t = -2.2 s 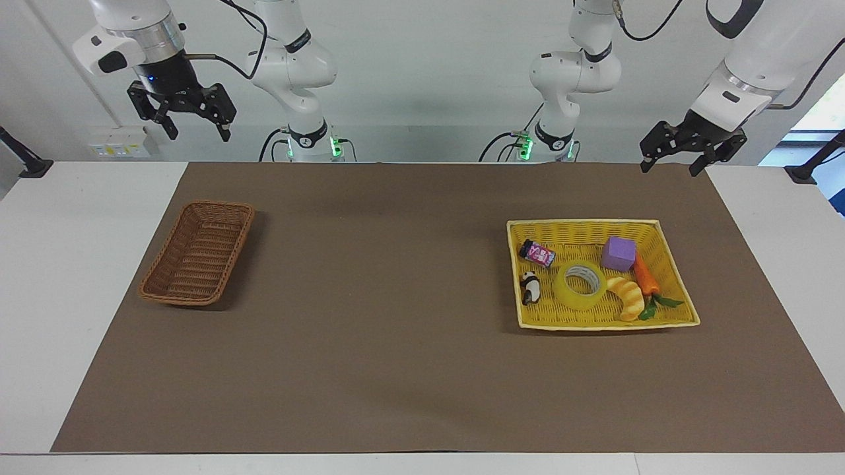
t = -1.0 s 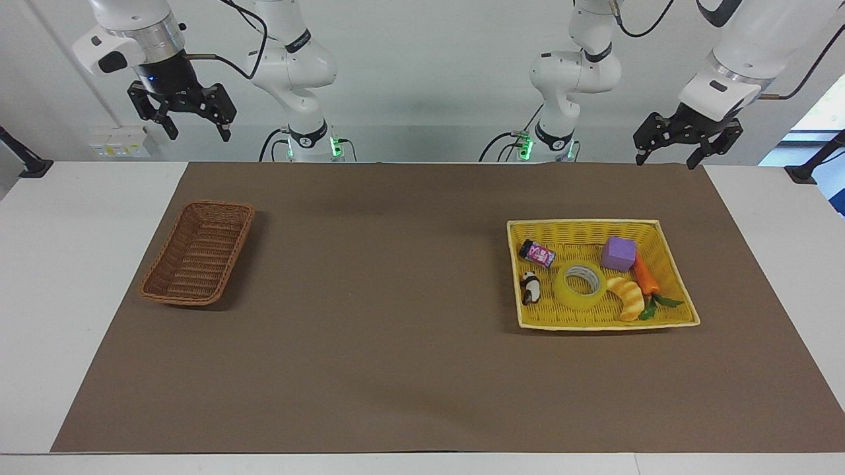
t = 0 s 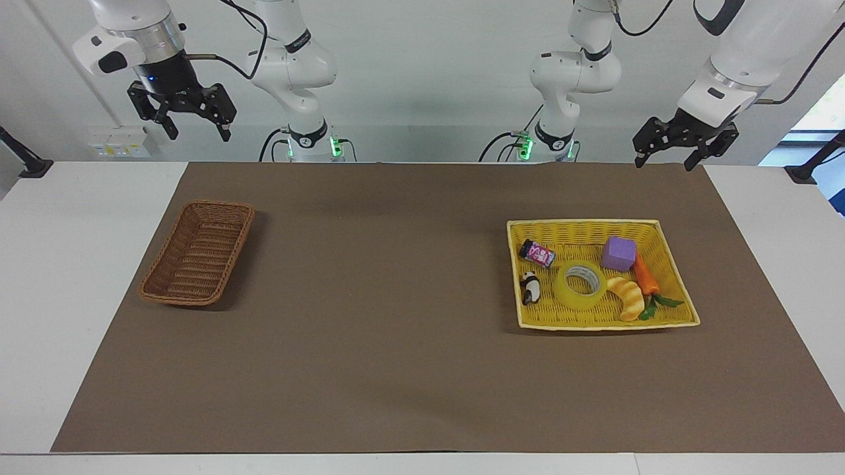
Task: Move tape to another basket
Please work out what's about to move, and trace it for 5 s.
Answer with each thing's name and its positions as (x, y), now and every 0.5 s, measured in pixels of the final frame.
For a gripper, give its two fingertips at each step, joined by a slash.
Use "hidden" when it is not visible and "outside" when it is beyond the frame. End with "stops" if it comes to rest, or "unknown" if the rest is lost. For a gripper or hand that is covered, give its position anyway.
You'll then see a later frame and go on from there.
yellow tape roll: (580, 284) (580, 284) (580, 284) (580, 284) (580, 284) (580, 284) (578, 282) (574, 277) (575, 266) (566, 240) (509, 224)
robot's left gripper: (641, 165)/(687, 167) (626, 191)/(670, 193) (615, 229)/(657, 231) (604, 265)/(642, 262) (594, 282)/(628, 275) (586, 281)/(611, 275) (585, 280)/(599, 276) (585, 280)/(593, 278) (592, 269)/(601, 268) (581, 241)/(590, 240) (526, 227)/(536, 227)

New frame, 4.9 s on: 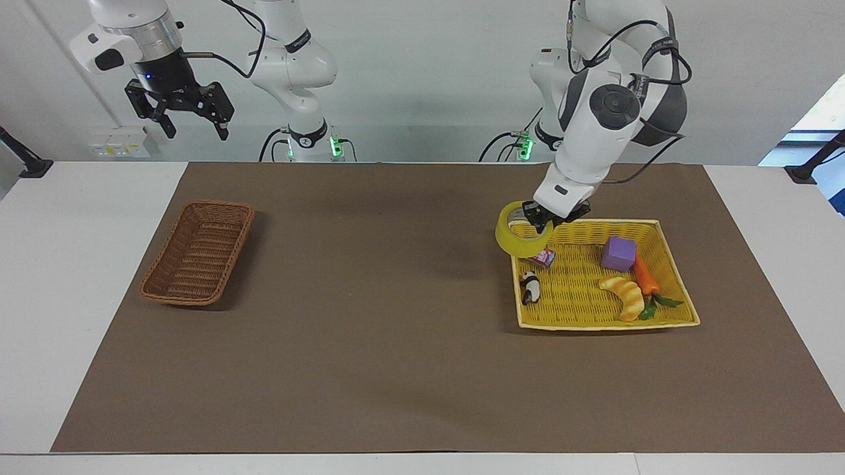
yellow tape roll: (524, 230) (464, 207) (419, 182) (389, 186) (360, 189) (350, 187) (344, 185) (342, 183) (341, 183) (337, 188) (314, 195)
robot's left gripper: (540, 232)/(549, 231) (478, 210)/(487, 209) (434, 186)/(443, 186) (398, 199)/(407, 200) (372, 194)/(381, 196) (364, 193)/(372, 195) (357, 190)/(365, 193) (354, 190)/(362, 192) (352, 190)/(361, 193) (336, 180)/(366, 190) (352, 178)/(389, 189)
robot's right gripper: (174, 134)/(223, 137) (180, 136)/(228, 138) (218, 175)/(262, 173) (271, 185)/(306, 182) (302, 184)/(332, 181) (309, 186)/(336, 183) (310, 188)/(337, 183) (312, 187)/(337, 180) (316, 186)/(334, 181) (315, 188)/(330, 184) (292, 193)/(309, 191)

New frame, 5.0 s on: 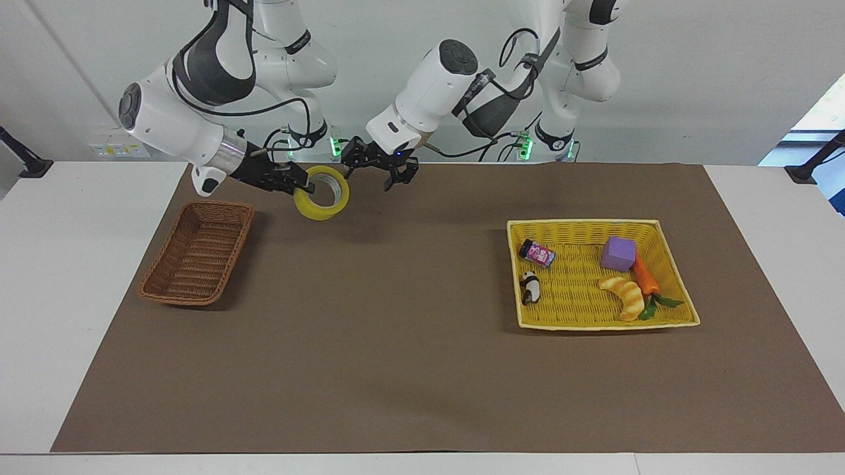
yellow tape roll: (321, 193) (252, 219) (211, 239) (201, 249) (199, 251) (192, 255) stops
robot's left gripper: (346, 177)/(383, 188) (427, 208)/(464, 211) (510, 228)/(548, 228) (578, 226)/(621, 226) (628, 207)/(675, 210) (645, 170)/(693, 172) (655, 163)/(702, 164) stops
robot's right gripper: (297, 192)/(313, 190) (226, 213)/(246, 213) (181, 233)/(202, 233) (175, 245)/(196, 245) (177, 245)/(199, 245) (168, 243)/(203, 243) (170, 241)/(206, 242) (183, 210)/(223, 211) (202, 165)/(248, 168) (173, 132)/(222, 136) (174, 138)/(223, 142)

